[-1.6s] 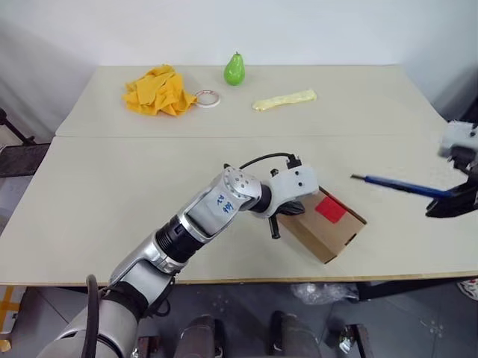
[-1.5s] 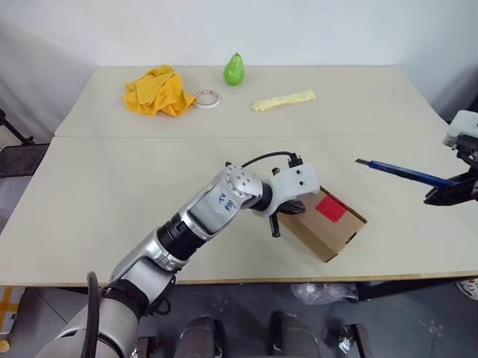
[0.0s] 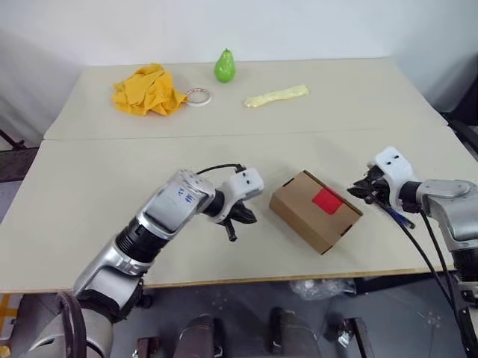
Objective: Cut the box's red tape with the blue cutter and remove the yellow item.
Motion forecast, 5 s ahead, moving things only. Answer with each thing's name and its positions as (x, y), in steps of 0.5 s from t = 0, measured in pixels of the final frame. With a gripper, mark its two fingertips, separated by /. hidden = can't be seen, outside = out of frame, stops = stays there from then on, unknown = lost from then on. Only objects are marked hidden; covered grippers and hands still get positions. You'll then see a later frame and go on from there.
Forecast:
cardboard box with red tape: (316, 212) (309, 211) (303, 209) (298, 208) (301, 209) (304, 210) (305, 213) (303, 211) (296, 207) stops
blue cutter: (386, 207) (385, 207) (385, 207) (386, 207) (387, 209) (388, 210) (388, 213) (384, 209) (374, 203) stops
left gripper: (256, 222)/(255, 218) (262, 200)/(260, 197) (267, 179)/(265, 176) (281, 171)/(279, 167) (287, 189)/(285, 185) (291, 204)/(289, 200) (288, 210)/(286, 207) (284, 210)/(282, 206) (278, 207)/(277, 204) stops
right gripper: (347, 190)/(353, 184) (348, 187)/(352, 183) (348, 184)/(352, 182) (334, 181)/(337, 179) (331, 202)/(334, 200) (330, 222)/(332, 220) (335, 239)/(337, 237) (322, 227)/(323, 224) (311, 214)/(312, 210) stops

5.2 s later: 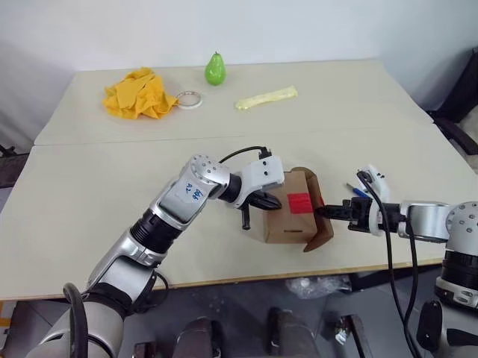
cardboard box with red tape: (297, 208) (308, 204) (311, 195) (308, 196) (308, 197) (311, 200) (315, 203) (316, 206) (319, 202) (323, 199) (327, 201)
blue cutter: (376, 203) (387, 208) (393, 214) stops
left gripper: (282, 207)/(280, 204) (288, 208)/(287, 205) (290, 204)/(288, 201) (287, 188)/(285, 185) (291, 179)/(289, 175) (283, 187)/(281, 183) (275, 194)/(274, 191) (262, 206)/(260, 203) (260, 206)/(258, 202) (250, 203)/(249, 199) (232, 173)/(230, 157)
right gripper: (315, 213)/(316, 209) (325, 205)/(326, 202) (324, 186)/(326, 182) (323, 184)/(325, 180) (325, 185)/(327, 181) (340, 195)/(342, 190) (355, 204)/(357, 199) (359, 209)/(361, 204) (352, 202)/(354, 199) (354, 195)/(367, 187) (378, 179)/(408, 155)

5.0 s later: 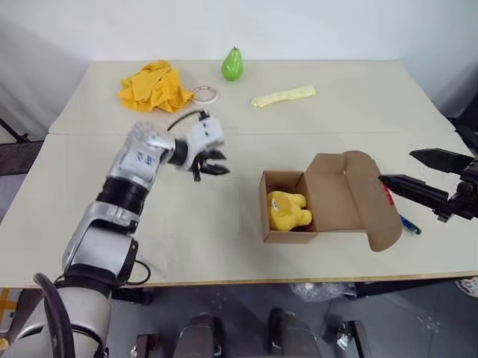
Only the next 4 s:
cardboard box with red tape: (327, 201) (327, 201) (327, 201) (328, 199) (326, 198) (311, 202) (305, 204) stops
yellow plush toy: (287, 211) (287, 211) (288, 211) (289, 212) (288, 189) (271, 135) (213, 138) (161, 162) (163, 159)
left gripper: (229, 172)/(226, 157) (276, 195)/(282, 166) (288, 217)/(300, 187) (289, 219)/(296, 201) (291, 189)/(292, 178) (275, 133)/(273, 122) (219, 137)/(215, 128) (167, 160)/(155, 147) (176, 153)/(155, 130)
right gripper: (379, 177)/(409, 154) (366, 203)/(396, 173) (360, 218)/(392, 187) (361, 218)/(395, 189) (361, 211)/(396, 180) (358, 204)/(389, 170) (347, 200)/(368, 161) (339, 193)/(350, 150) (341, 187)/(352, 146)

